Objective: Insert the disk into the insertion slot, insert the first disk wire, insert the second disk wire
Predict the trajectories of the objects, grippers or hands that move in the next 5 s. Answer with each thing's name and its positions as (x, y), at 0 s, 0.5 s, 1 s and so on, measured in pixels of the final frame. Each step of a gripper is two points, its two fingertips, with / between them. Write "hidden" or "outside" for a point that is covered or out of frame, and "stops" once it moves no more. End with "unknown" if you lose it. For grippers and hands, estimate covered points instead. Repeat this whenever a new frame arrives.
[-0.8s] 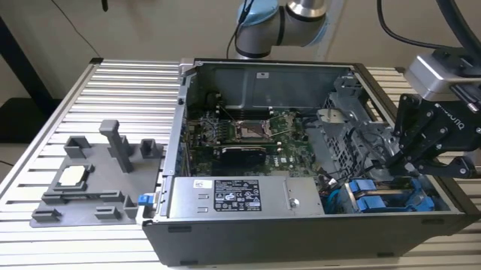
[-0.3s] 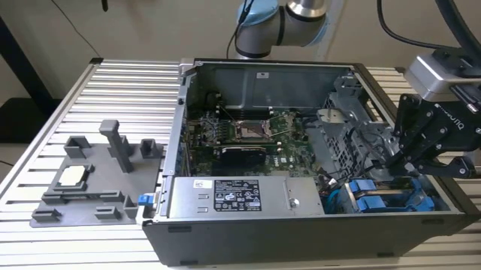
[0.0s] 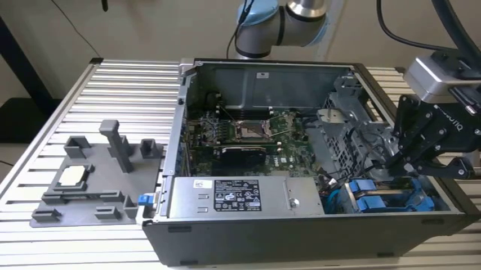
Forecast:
gripper: (392, 169)/(395, 173) (390, 171)/(392, 175) (390, 174)/(392, 177) (390, 174)/(392, 178) (389, 175)/(391, 178) (388, 175)/(390, 178) (388, 176)/(390, 180) (387, 177)/(389, 181) (386, 178)/(388, 182) stops

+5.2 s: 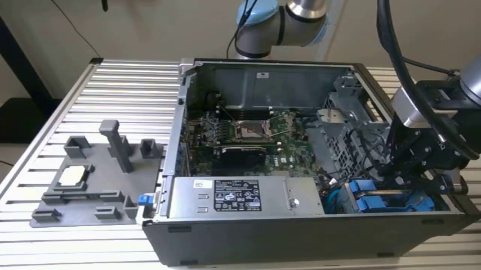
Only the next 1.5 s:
gripper: (385, 175)/(389, 184) (387, 173)/(392, 181) (392, 167)/(397, 175) (397, 162)/(402, 170)

